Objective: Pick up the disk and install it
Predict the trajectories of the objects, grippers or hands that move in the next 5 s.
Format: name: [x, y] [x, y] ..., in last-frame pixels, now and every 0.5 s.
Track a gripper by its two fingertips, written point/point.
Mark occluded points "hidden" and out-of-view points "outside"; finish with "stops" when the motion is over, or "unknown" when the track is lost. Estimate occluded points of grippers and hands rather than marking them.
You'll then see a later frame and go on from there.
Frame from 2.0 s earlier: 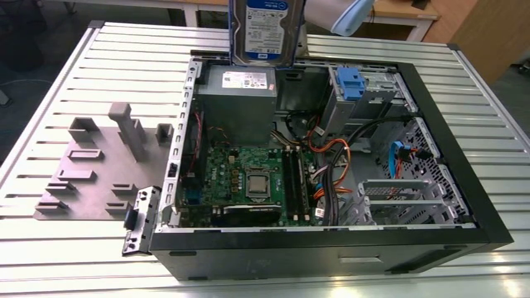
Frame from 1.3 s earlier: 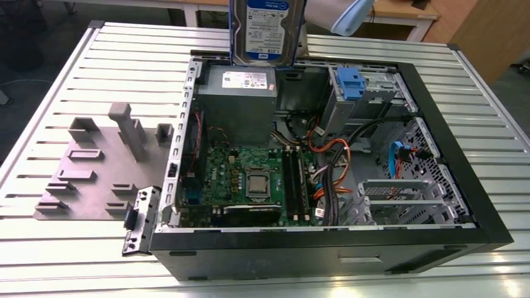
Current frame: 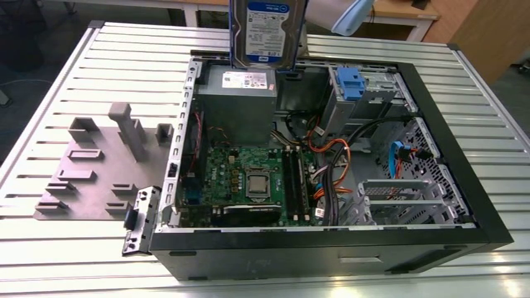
hard disk in blue caddy: [267, 26] [267, 27] [268, 29] [268, 30] [268, 31] [269, 32] [269, 33] [269, 35] stops

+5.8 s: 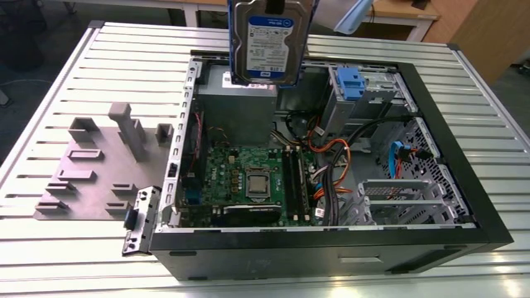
hard disk in blue caddy: [270, 40] [271, 44] [272, 49] [273, 55] [275, 60] [276, 66] [278, 72] [279, 77] [280, 83] [282, 89] [283, 94]
black robot gripper: [275, 14]/[275, 7] [276, 18]/[276, 11] [278, 23]/[277, 15] [279, 29]/[278, 21] [281, 35]/[280, 27] [282, 41]/[281, 33] [284, 47]/[283, 38] [285, 53]/[285, 44] [287, 59]/[287, 50] [289, 65]/[288, 56] [291, 70]/[290, 61]

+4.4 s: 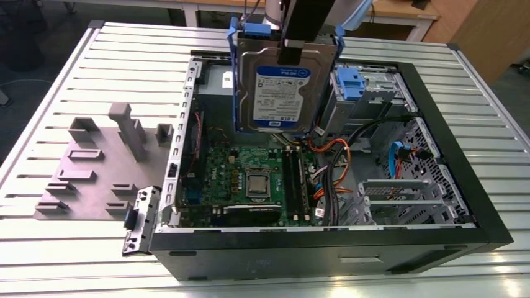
hard disk in blue caddy: [282, 88] [283, 93] [284, 98] [286, 103] [287, 108] [288, 112] [289, 117] [290, 120] [290, 121] stops
black robot gripper: [289, 64]/[288, 55] [290, 69]/[290, 60] [292, 74]/[291, 65] [294, 80]/[293, 71] [296, 85]/[295, 75] [297, 90]/[296, 80] [298, 95]/[297, 85] [299, 98]/[298, 88] [299, 99]/[299, 90] [300, 101]/[299, 91] [304, 101]/[303, 91]

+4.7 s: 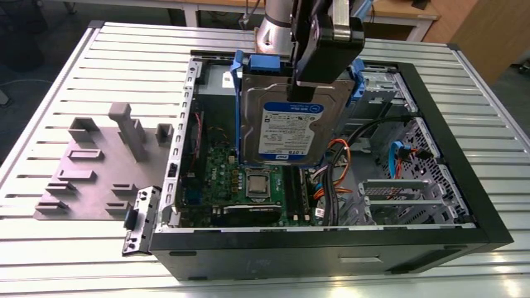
hard disk in blue caddy: [291, 122] [296, 122] [306, 123] [319, 123] [331, 124] [343, 124] [355, 125] [367, 125] [374, 125] [382, 125] [389, 126]
black robot gripper: [300, 101]/[299, 91] [306, 102]/[305, 92] [317, 102]/[316, 92] [331, 103]/[330, 93] [345, 103]/[343, 93] [359, 104]/[356, 94] [372, 105]/[369, 95] [386, 105]/[383, 95] [394, 106]/[391, 96] [403, 106]/[399, 96] [411, 106]/[407, 96]

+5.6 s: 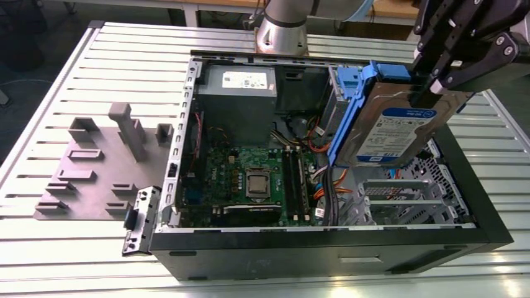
hard disk in blue caddy: [398, 126] [398, 126] [400, 128] [402, 131] [406, 136] [408, 139] [410, 142] [410, 142] [411, 142] [418, 142] [425, 142]
black robot gripper: [422, 107]/[417, 97] [422, 107]/[417, 97] [423, 109]/[419, 99] [426, 113]/[422, 103] [431, 119]/[427, 109] [434, 123]/[430, 113] [436, 125]/[432, 115] [437, 125]/[433, 115] [437, 126]/[433, 116] [446, 126]/[441, 116] [454, 127]/[449, 117]

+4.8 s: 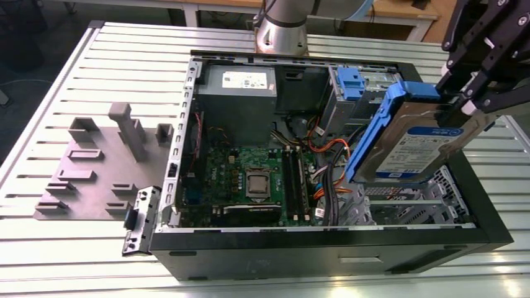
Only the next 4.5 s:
hard disk in blue caddy: [422, 142] [430, 142] [438, 143] [446, 143] [451, 144] [453, 146] [452, 148] [452, 151] stops
black robot gripper: [450, 127]/[446, 117] [459, 127]/[454, 117] [469, 127]/[464, 117] [477, 128]/[472, 118] [483, 129]/[478, 119] [485, 131]/[480, 121] [484, 133]/[479, 123] [484, 136]/[479, 126] stops

